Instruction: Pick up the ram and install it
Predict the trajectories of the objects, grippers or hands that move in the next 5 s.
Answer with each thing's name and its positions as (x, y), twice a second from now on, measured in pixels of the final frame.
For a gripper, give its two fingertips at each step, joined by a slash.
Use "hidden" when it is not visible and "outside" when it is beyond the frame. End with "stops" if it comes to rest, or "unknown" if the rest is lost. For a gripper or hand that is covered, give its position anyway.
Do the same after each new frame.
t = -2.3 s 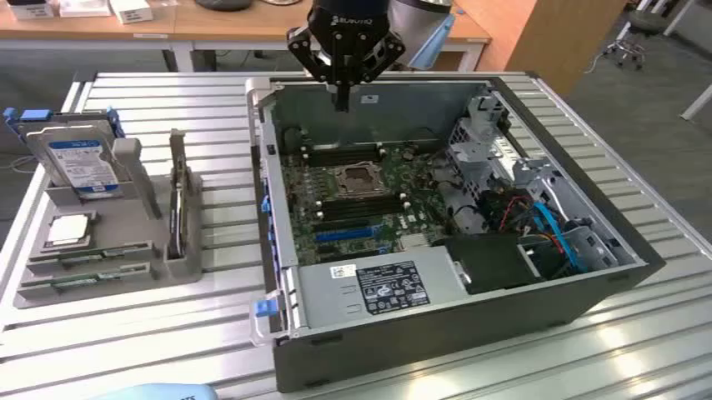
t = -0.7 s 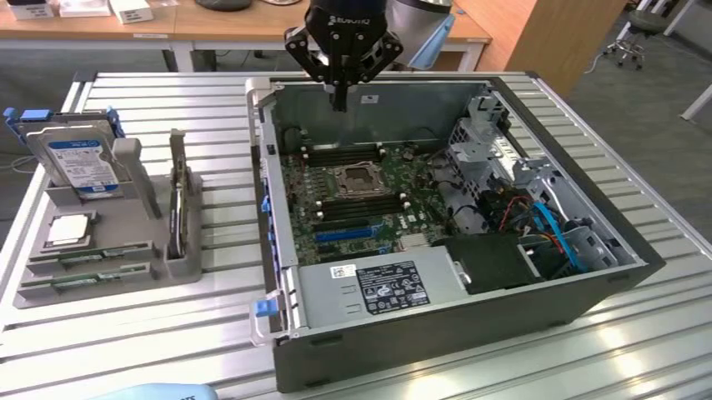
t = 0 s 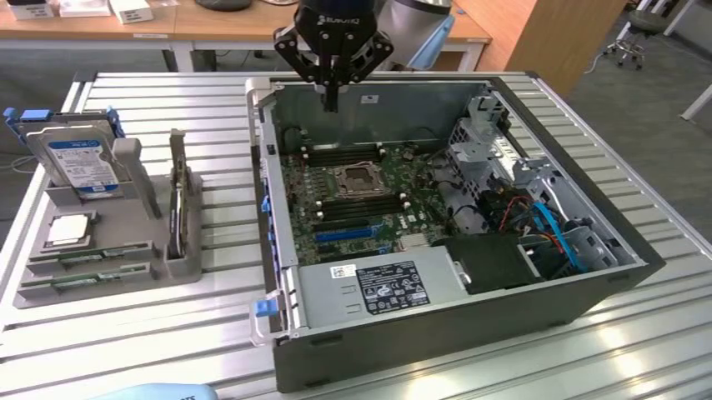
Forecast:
gripper: (330, 107)/(330, 107) (322, 107)/(322, 107) (315, 108)/(315, 108) (308, 108)/(308, 108) (301, 108)/(301, 108) (294, 109)/(294, 109) (288, 109)/(287, 109) (282, 109)/(281, 109) (276, 110)/(276, 110) (270, 110)/(270, 110) (264, 110)/(264, 110)

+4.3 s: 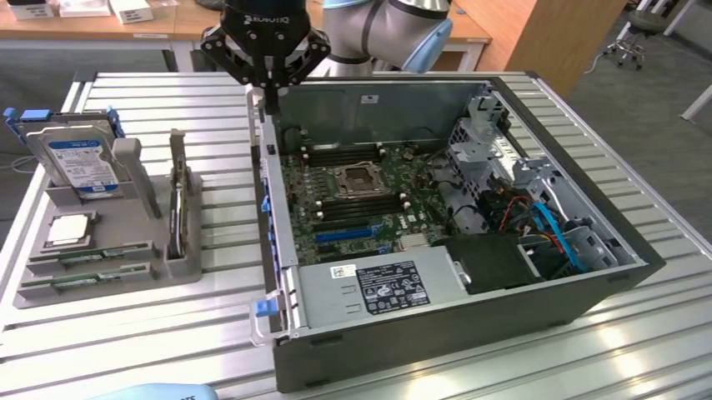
gripper: (273, 110)/(272, 110) (267, 110)/(267, 110) (260, 111)/(260, 111) (253, 111)/(253, 111) (246, 112)/(246, 112) (238, 112)/(238, 112) (229, 112)/(229, 112) (219, 113)/(219, 113) (208, 114)/(208, 114) (198, 114)/(197, 114) (187, 115)/(186, 115)

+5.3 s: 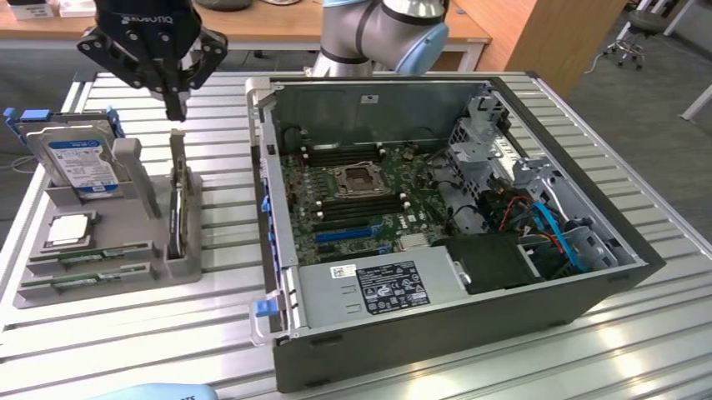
gripper: (180, 115)/(179, 115) (168, 116)/(168, 116) (156, 116)/(156, 116) (144, 117)/(144, 117) (131, 118)/(131, 118) (118, 119)/(118, 119) (104, 119)/(104, 119) (90, 120)/(89, 120) (76, 121)/(76, 121) (63, 121)/(63, 121) (54, 122)/(54, 122)

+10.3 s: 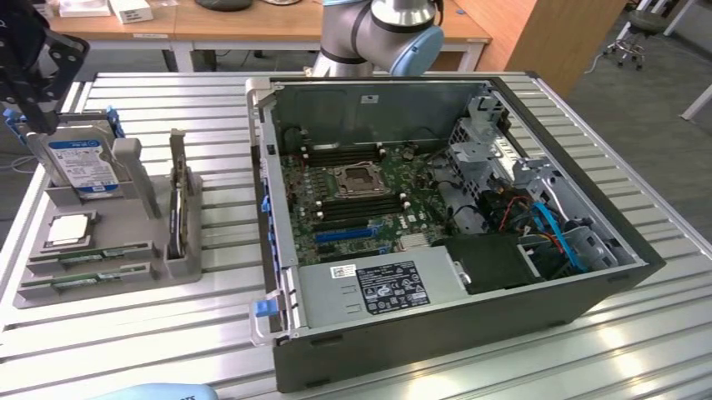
gripper: (50, 127)/(50, 127) (52, 127)/(52, 127) (56, 127)/(56, 127) (62, 127)/(62, 127) (70, 127)/(69, 127) stops

